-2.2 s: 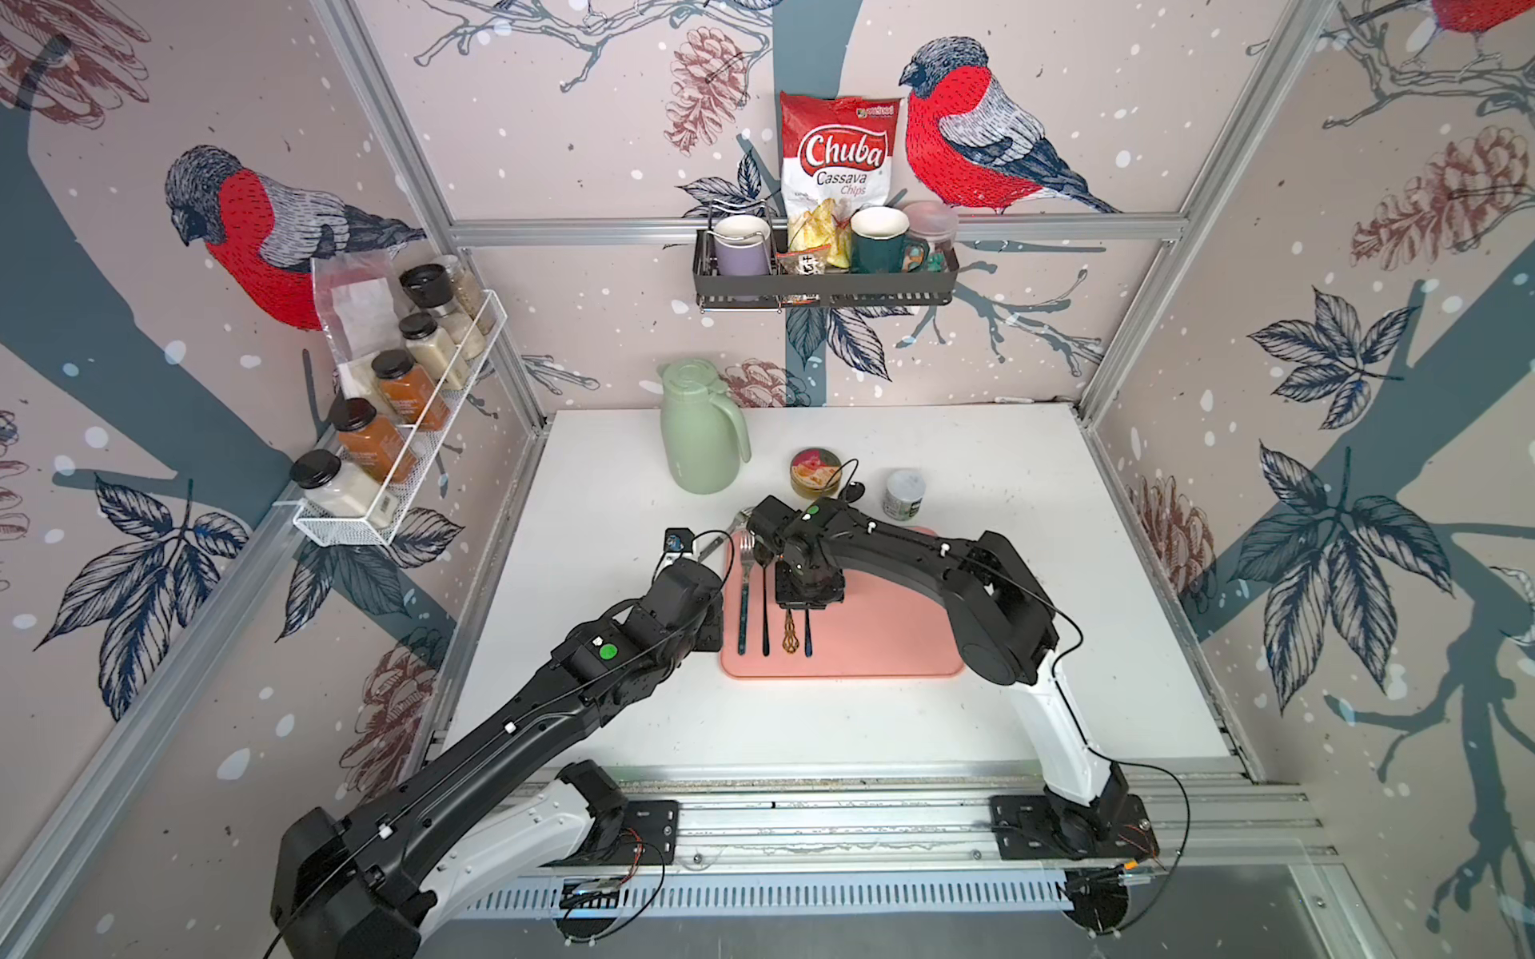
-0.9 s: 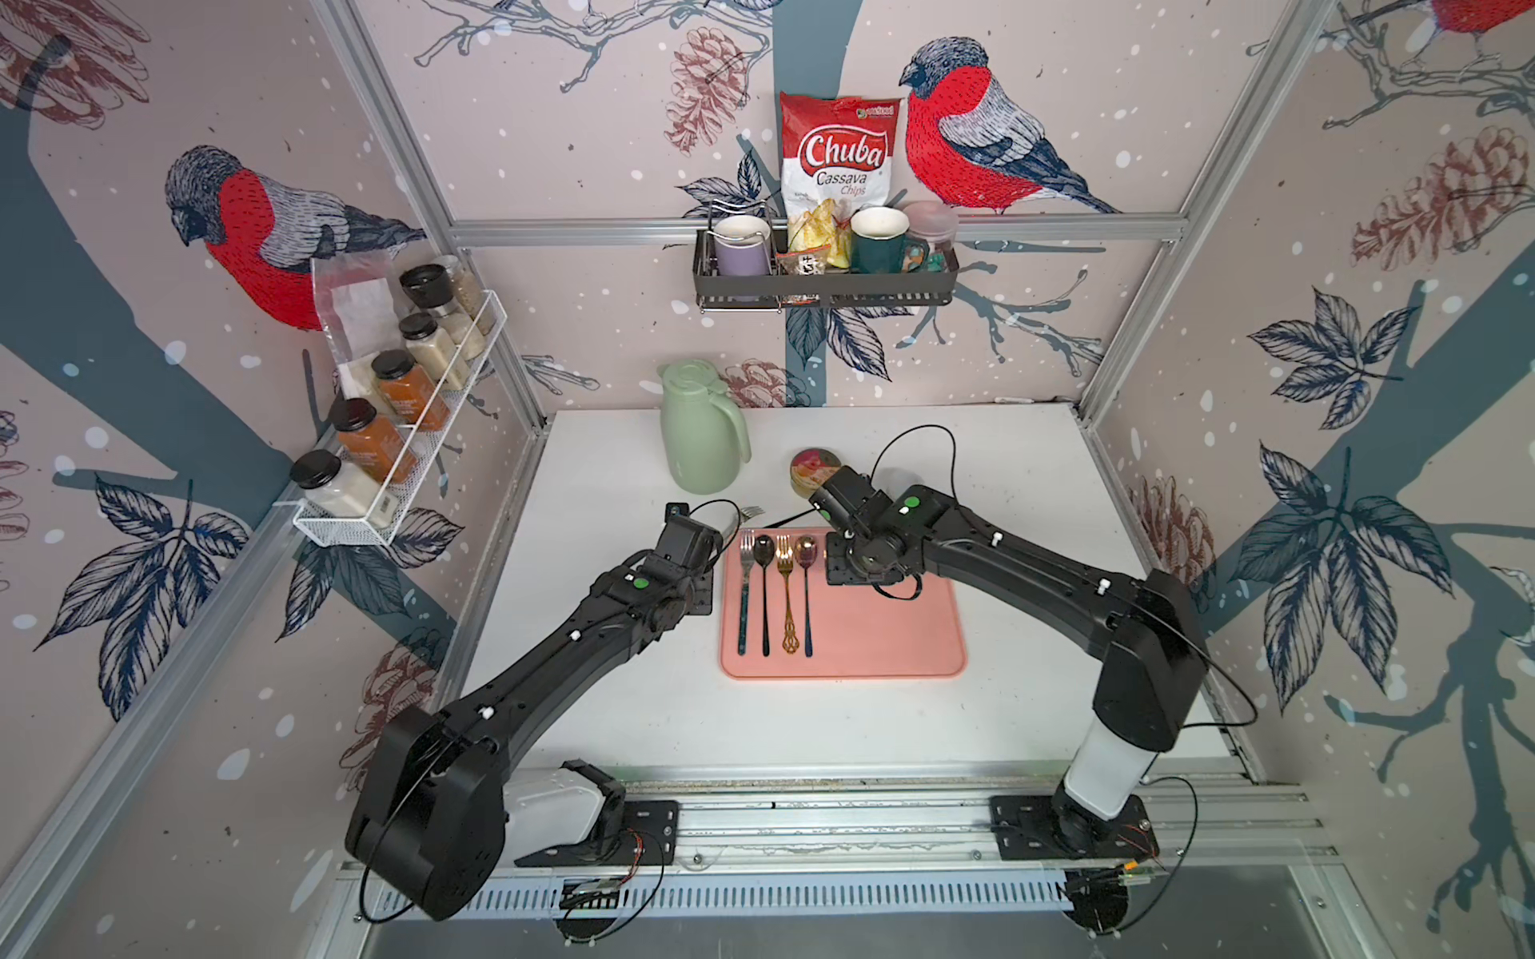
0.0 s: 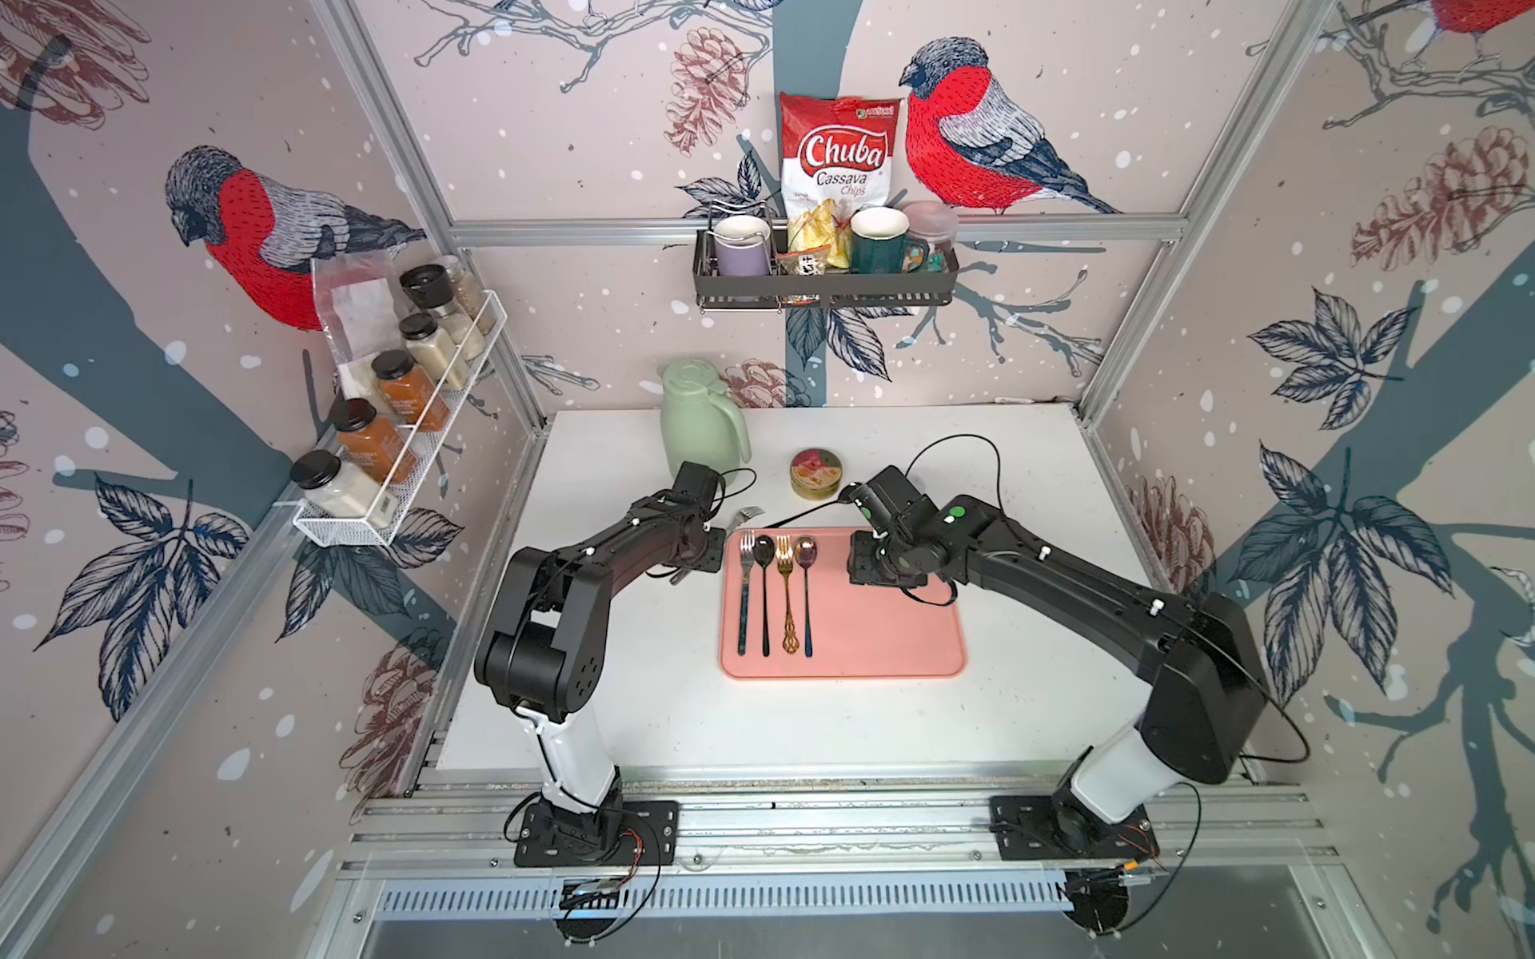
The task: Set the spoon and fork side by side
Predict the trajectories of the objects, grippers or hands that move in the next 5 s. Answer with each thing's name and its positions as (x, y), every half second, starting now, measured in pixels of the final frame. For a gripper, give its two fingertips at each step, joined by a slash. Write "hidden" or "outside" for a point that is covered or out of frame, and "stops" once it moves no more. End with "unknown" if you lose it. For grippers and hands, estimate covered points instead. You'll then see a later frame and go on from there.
silver fork with dark patterned handle: (715, 542) (715, 542) (710, 544) (691, 547) (684, 559) (684, 559) (684, 559) (687, 559) (703, 556) (747, 541) (800, 533)
robot's left gripper: (687, 552)/(713, 556) (692, 558)/(715, 562) (681, 566)/(700, 569) (676, 578)/(686, 579) (679, 593)/(688, 593) (672, 589)/(694, 588) (670, 578)/(698, 576) (683, 580)/(689, 580) (692, 581)/(698, 579) (726, 570)/(731, 568) (816, 570)/(819, 571)
robot's right gripper: (848, 567)/(877, 570) (850, 566)/(879, 569) (854, 565)/(883, 568) (858, 563)/(886, 566) (860, 559)/(888, 562) (863, 557)/(891, 561) (876, 553)/(904, 558) (886, 551)/(912, 558) (873, 553)/(897, 560) (848, 545)/(864, 555) (809, 537)/(816, 544)

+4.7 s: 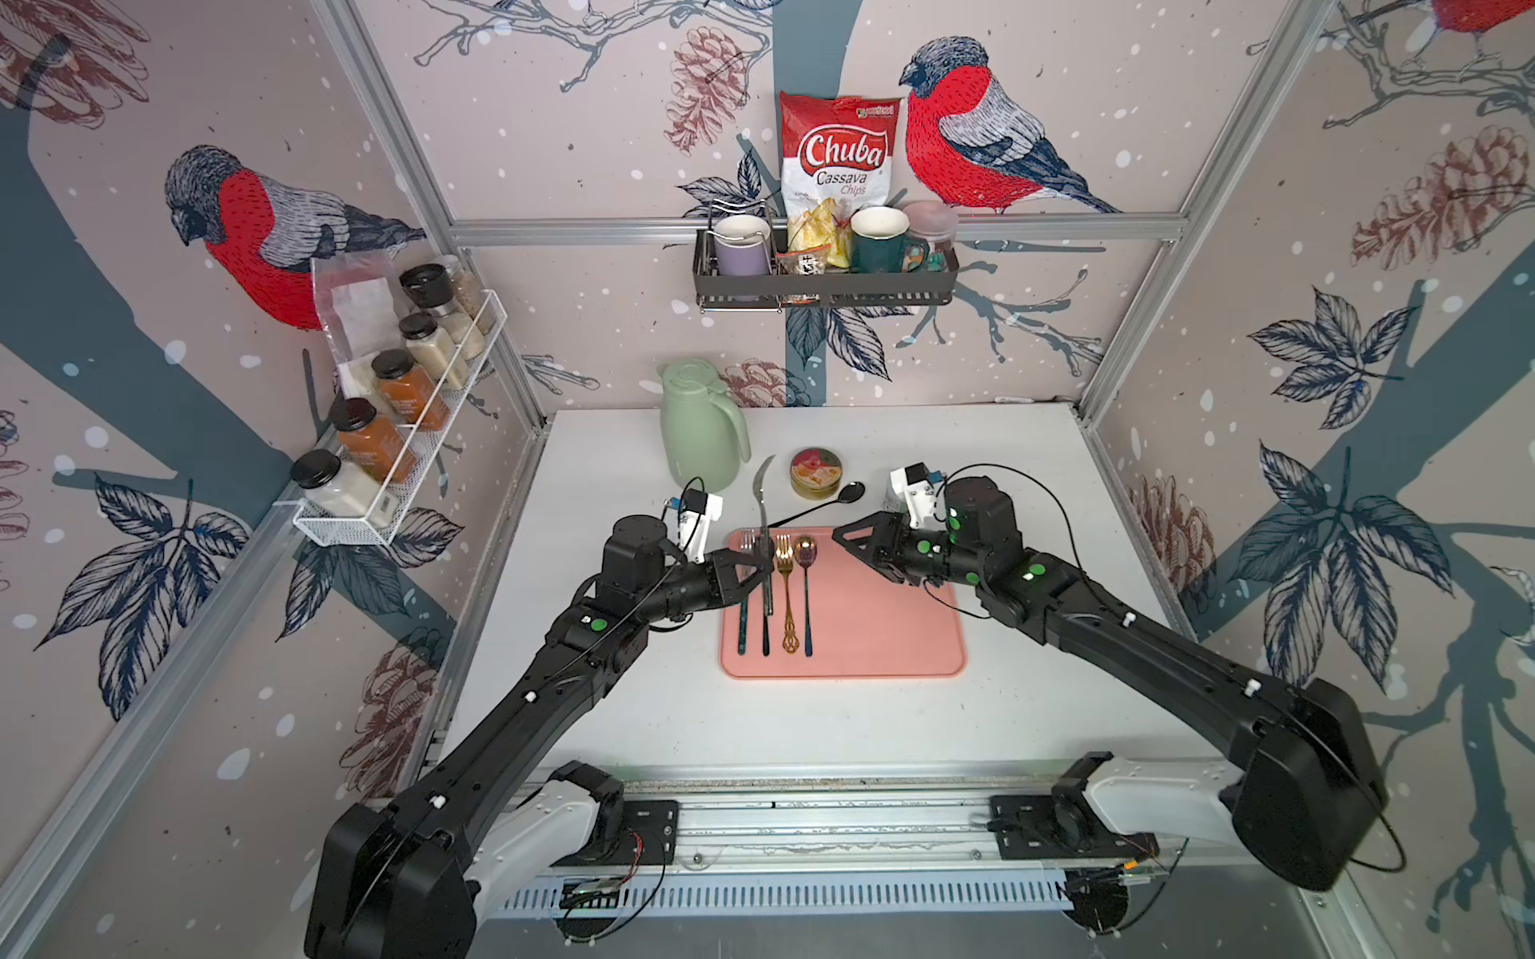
silver fork with dark patterned handle: (765, 535) (823, 532) (830, 527) (859, 544) (855, 549) (851, 554) (854, 559) (859, 559) (886, 546) (888, 544) (860, 571)
robot's left gripper: (768, 566)/(771, 565) (824, 567)/(826, 568) (833, 563)/(835, 564) (862, 586)/(862, 588) (867, 590)/(868, 593) (868, 594)/(868, 597) (869, 599)/(869, 602) (870, 597)/(871, 601) (821, 562)/(838, 582) (761, 558)/(792, 571) (753, 564)/(785, 579)
robot's right gripper: (834, 535)/(846, 545) (810, 536)/(816, 542) (857, 541)/(858, 540) (868, 574)/(865, 562) (860, 575)/(858, 562) (856, 572)/(856, 563) (848, 575)/(848, 569) (854, 566)/(853, 564) (879, 555)/(880, 553) (884, 550)/(891, 551) (845, 575)/(852, 576)

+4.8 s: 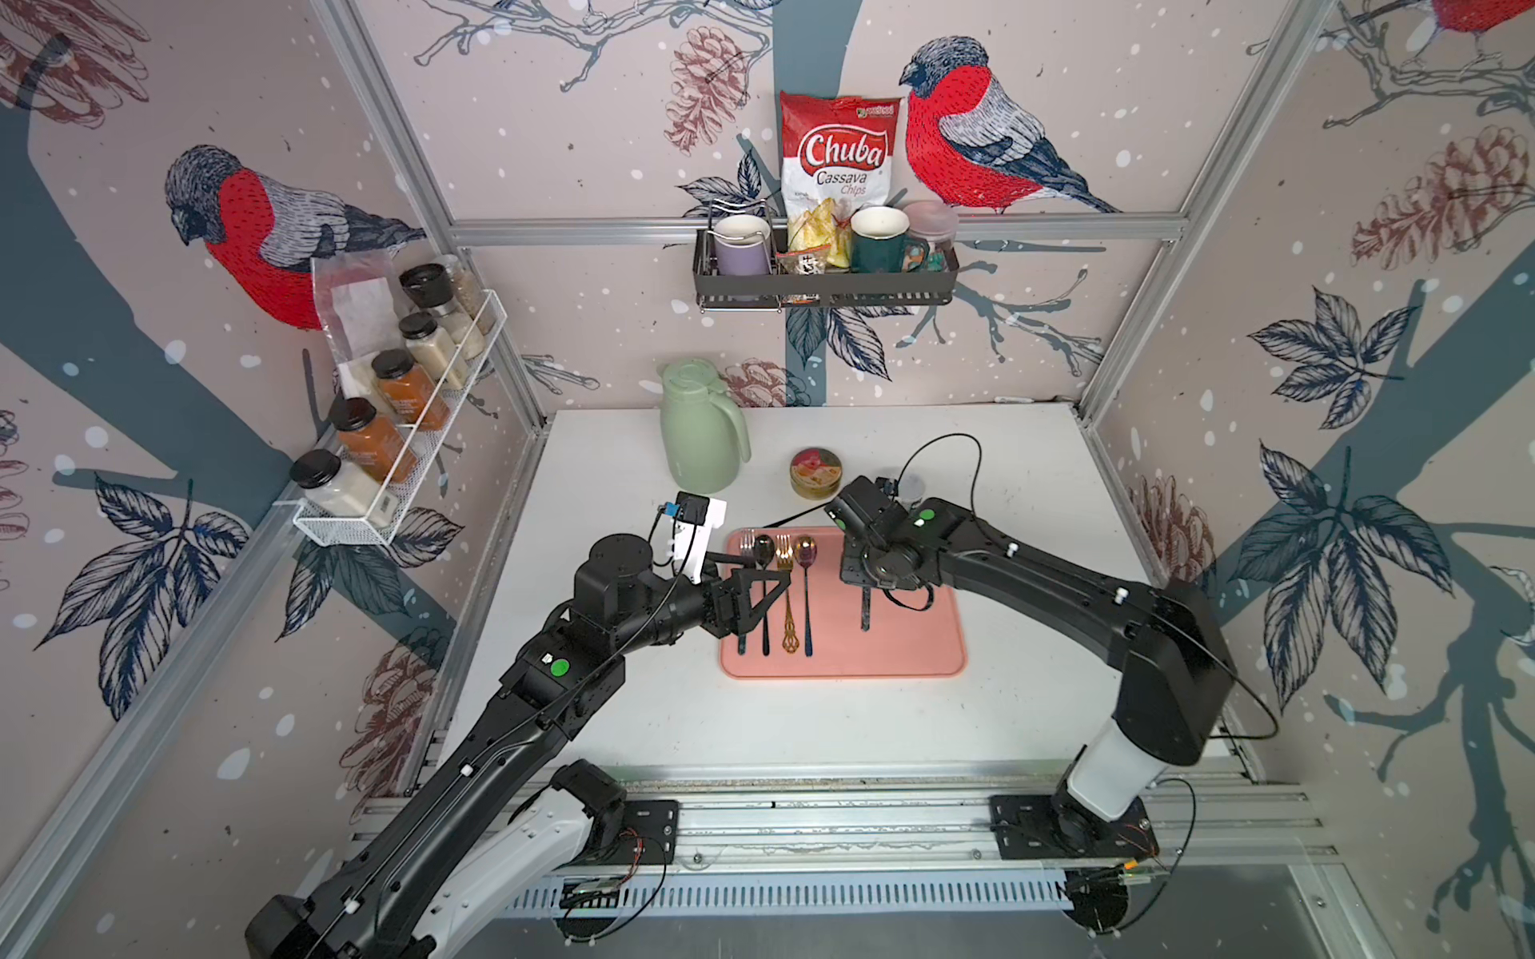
silver fork with dark patterned handle: (868, 566) (848, 580) (837, 588) stops
robot's left gripper: (756, 563)/(788, 577) (751, 565)/(782, 583) (753, 566)/(783, 584) (753, 566)/(783, 584) (753, 566)/(783, 584) (755, 564)/(786, 582) (756, 553)/(790, 566) (782, 514)/(808, 524) (798, 502)/(820, 516) stops
robot's right gripper: (861, 567)/(868, 568) (836, 583)/(843, 583) (830, 595)/(836, 595) (828, 599)/(834, 599) (825, 599)/(832, 599) (825, 597)/(838, 597) (842, 559)/(857, 561) (885, 563)/(900, 566) (889, 561)/(903, 563) stops

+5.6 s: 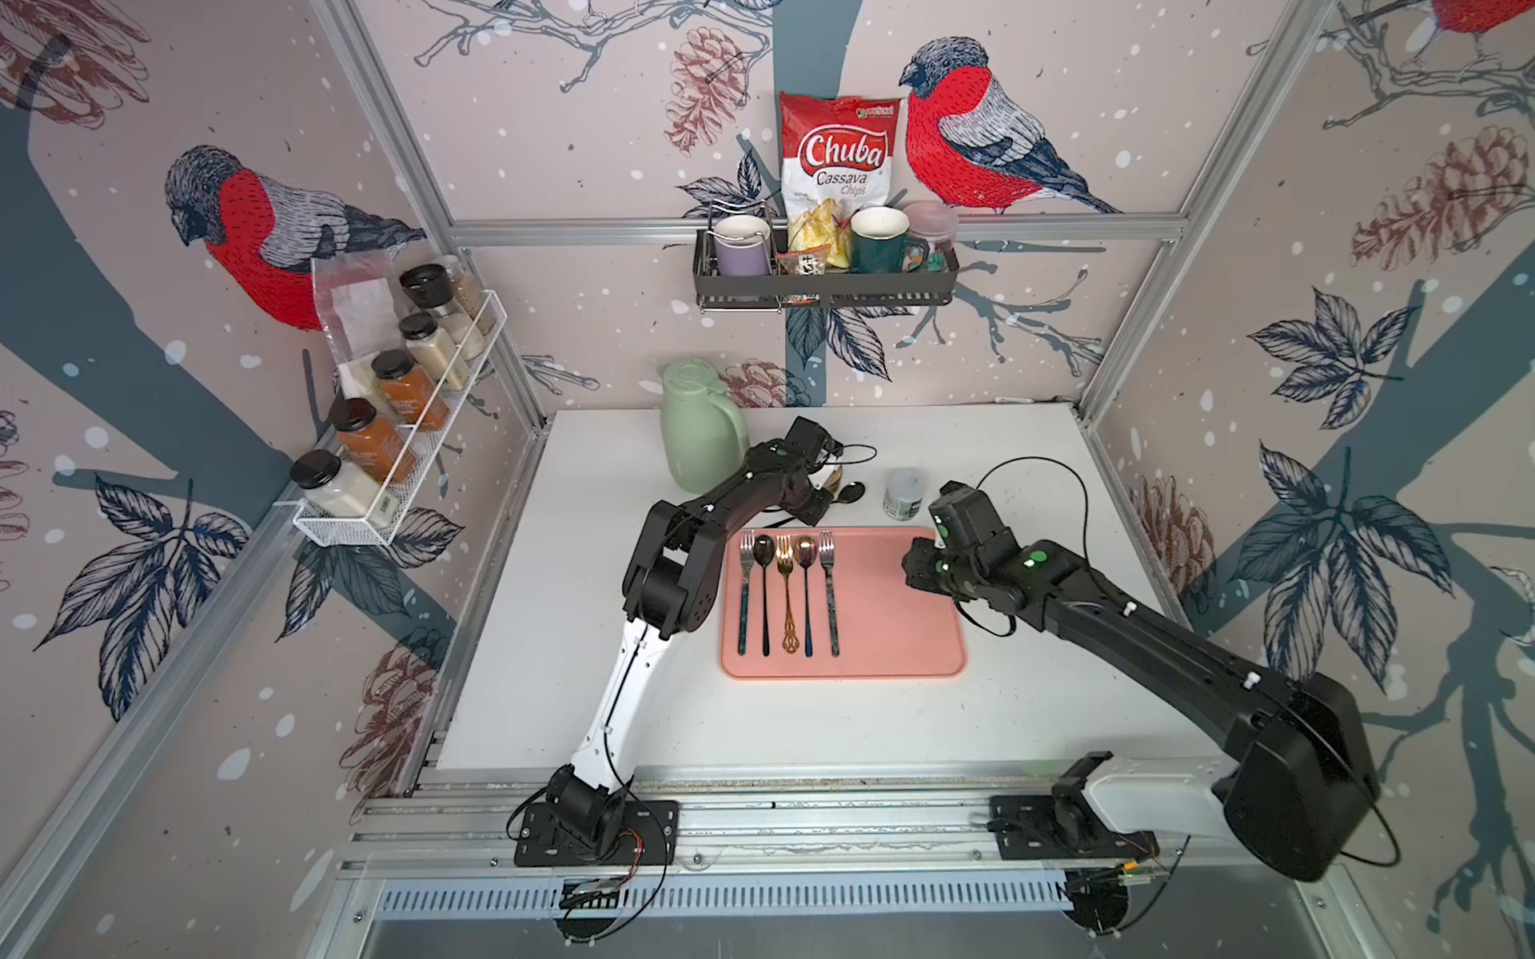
slim black spoon: (815, 506) (813, 506) (815, 482) (819, 492) (824, 550) (827, 579) (840, 581) (863, 577) (873, 605) (870, 628) (861, 608)
round tin with red lid: (815, 472) hidden hidden hidden (777, 456) stops
robot's left gripper: (809, 506)/(821, 513) (813, 508)/(815, 509) (815, 485)/(816, 486) (821, 485)/(822, 486) (828, 544)/(830, 545) (829, 583)/(830, 583) (838, 579)/(840, 579) (841, 576)/(862, 580) (792, 519)/(826, 535) (859, 563)/(873, 583) (848, 570)/(850, 572)
robot's right gripper: (904, 562)/(918, 565) (905, 561)/(919, 564) (906, 561)/(921, 564) (932, 560)/(944, 567) (916, 547)/(927, 558) (856, 548)/(869, 559) (834, 549)/(845, 558) (847, 544)/(848, 545) (851, 585)/(852, 585) (840, 615)/(841, 614) (846, 603)/(848, 601)

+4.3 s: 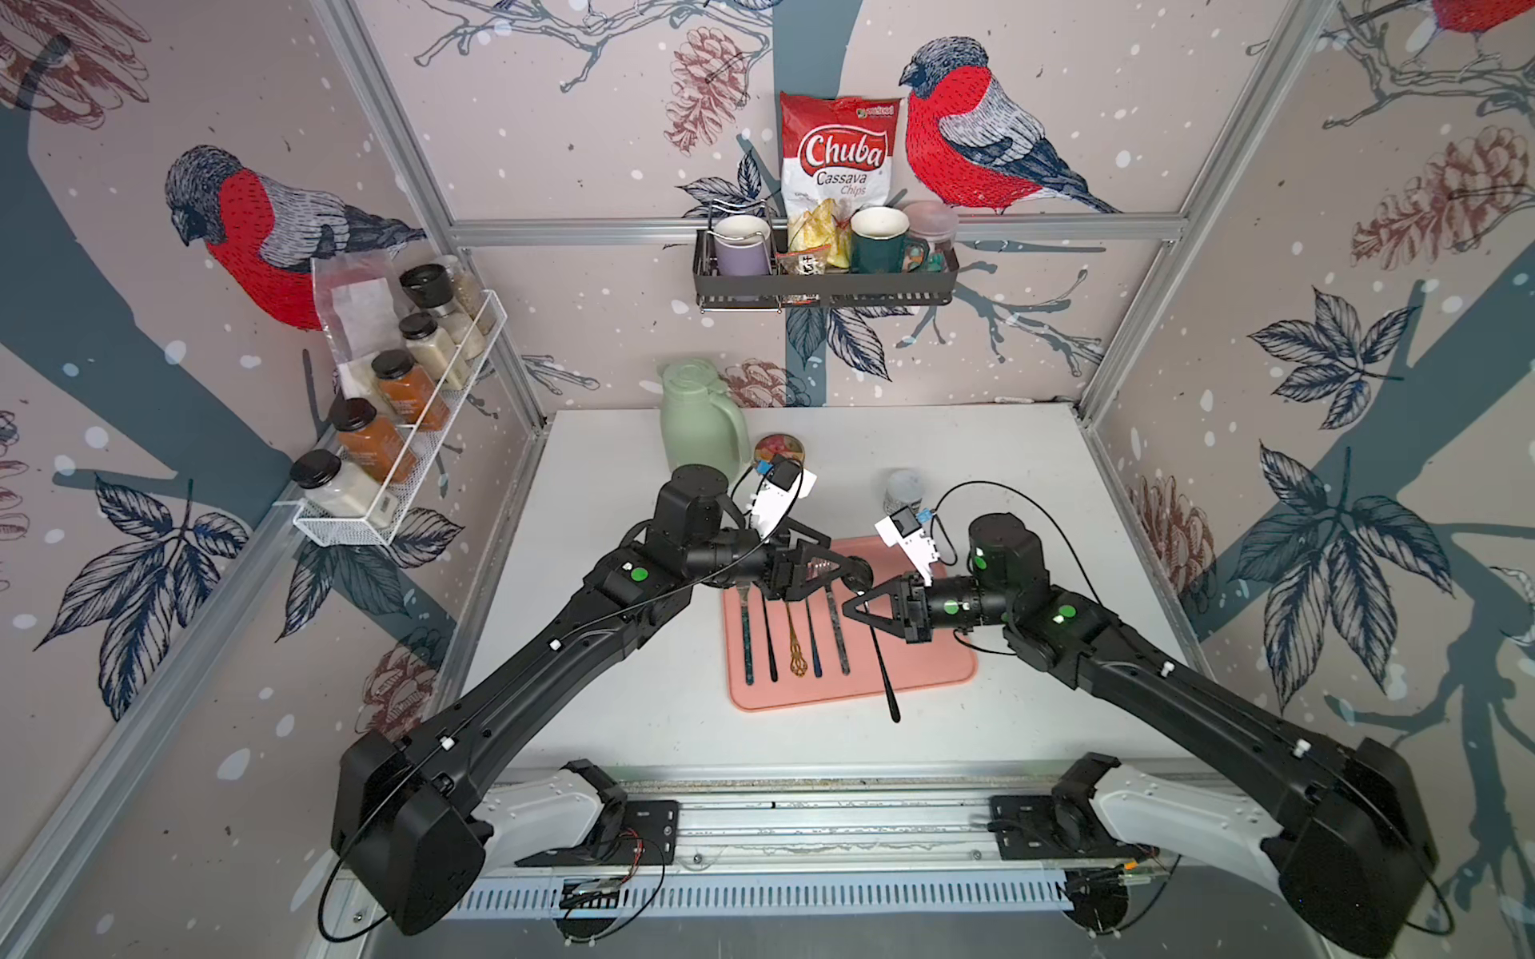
slim black spoon: (873, 635) (865, 616) (856, 597) (848, 591) (842, 599) (845, 598) (881, 593) (885, 601) (866, 605) stops
robot's left gripper: (832, 544)/(851, 565) (851, 569)/(856, 576) (839, 559)/(840, 560) (803, 539)/(805, 540) (804, 551)/(805, 551) (805, 551)/(807, 552) (741, 572)/(770, 573) (701, 630)/(721, 627) (711, 639)/(727, 636) stops
robot's right gripper: (844, 610)/(845, 609) (843, 607)/(844, 606) (855, 592)/(867, 585) (871, 580)/(895, 571) (826, 601)/(848, 589) (827, 604)/(828, 603) (879, 582)/(881, 581) (883, 599)/(886, 599) (859, 601)/(861, 601) stops

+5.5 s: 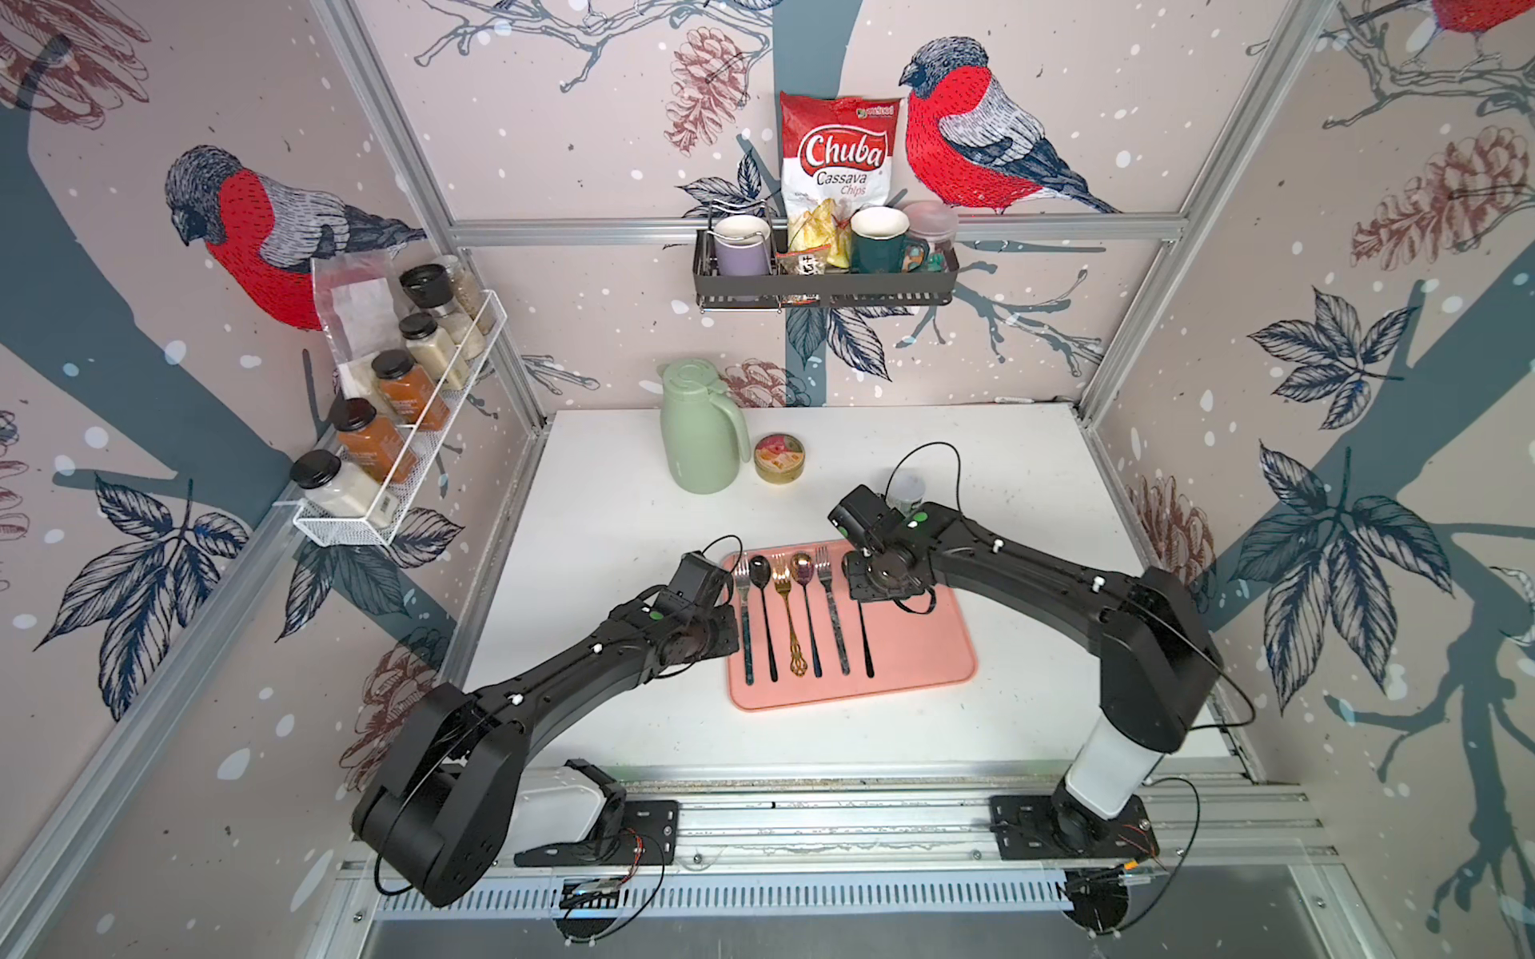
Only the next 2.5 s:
robot's left gripper: (716, 636)/(730, 633) (719, 636)/(730, 634) (733, 612)/(736, 611) (728, 598)/(742, 596) (664, 537)/(724, 540) (582, 576)/(642, 570)
robot's right gripper: (863, 586)/(880, 585) (888, 586)/(906, 586) (897, 589)/(915, 590) (908, 581)/(925, 583) (955, 532)/(1009, 540) (1031, 540)/(1095, 559)

